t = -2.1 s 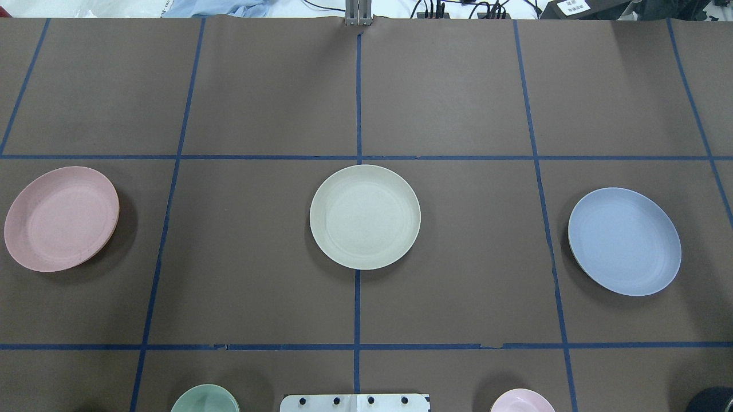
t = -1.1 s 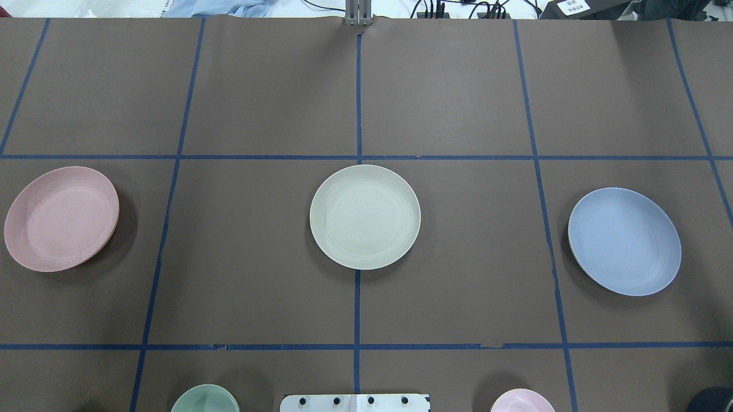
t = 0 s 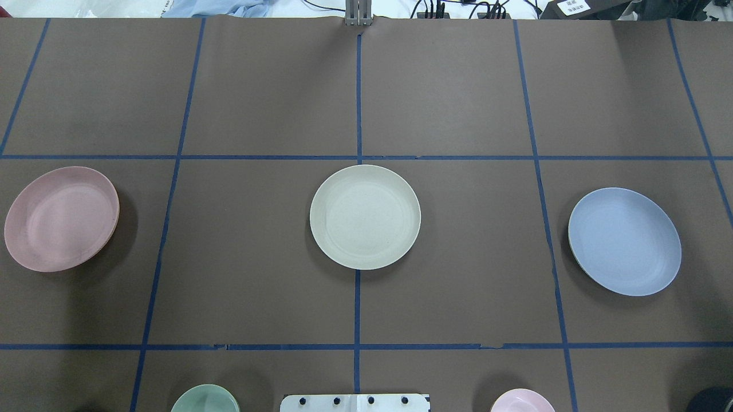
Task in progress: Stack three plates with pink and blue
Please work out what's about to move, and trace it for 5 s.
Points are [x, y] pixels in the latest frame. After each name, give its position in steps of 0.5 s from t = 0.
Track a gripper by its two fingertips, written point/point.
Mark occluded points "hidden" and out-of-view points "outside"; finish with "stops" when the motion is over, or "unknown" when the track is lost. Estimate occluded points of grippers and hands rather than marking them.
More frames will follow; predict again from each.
pink plate: [62, 219] [62, 219] [62, 219] [62, 219] [61, 226] [75, 227] [105, 208] [182, 182] [280, 185] [325, 192] [367, 200]
robot's left gripper: outside outside outside/[11, 209] [7, 208]/[26, 216] [19, 212]/[28, 216] [32, 208]/[34, 209] [58, 184]/[60, 184] [117, 153]/[119, 153] [244, 179]/[246, 179] [299, 189]/[301, 189] [312, 199]/[313, 199]

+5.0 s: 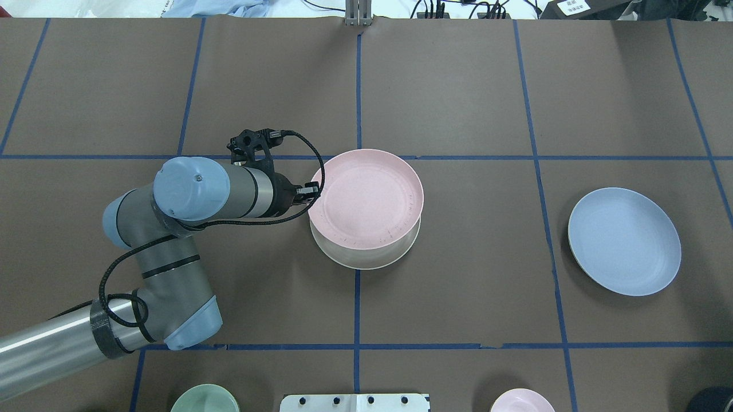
pink plate: [366, 199] [369, 207] [368, 213] stops
blue plate: [624, 241] [624, 241] [624, 241] [624, 241] [624, 241] [624, 241] [624, 241] [615, 240] [592, 235] [569, 230] [479, 182]
robot's left gripper: [311, 198]/[313, 198] [315, 205]/[317, 205] [309, 210]/[324, 207] [284, 202]/[325, 200] [192, 159]/[236, 174] [49, 102]/[89, 133] [14, 90]/[55, 124] stops
robot's right gripper: outside outside outside outside [725, 175]/outside [685, 217]/[727, 214] [663, 240]/[701, 239] [663, 249]/[686, 249] [666, 247]/[669, 247] [626, 226]/[628, 226] [538, 180]/[540, 180]

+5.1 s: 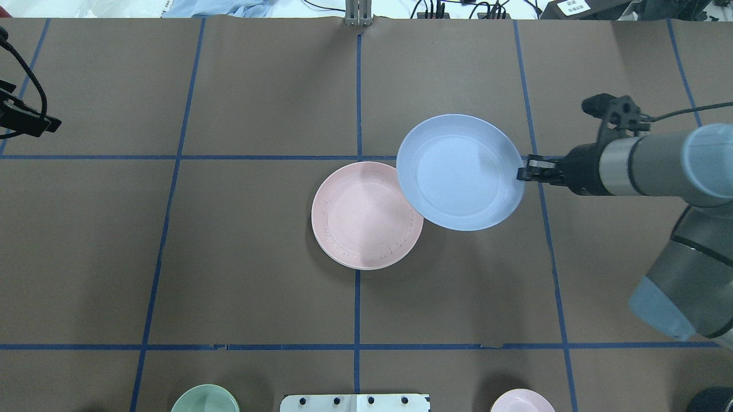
blue plate: [460, 172] [410, 189] [376, 203] [371, 210] stops
robot's left gripper: [15, 92]/[56, 125] [15, 92]/[56, 125] [16, 93]/[57, 126] [17, 94]/[57, 126] [17, 94]/[58, 126] [13, 94]/[55, 126] outside/[30, 132] outside outside outside outside
robot's right gripper: [521, 176]/[523, 176] [444, 188]/[446, 189] [431, 206]/[433, 206] [426, 211]/[428, 211] [414, 210]/[428, 213] [415, 181]/[457, 188] [500, 120]/[547, 117] [655, 90]/[703, 75] outside outside outside

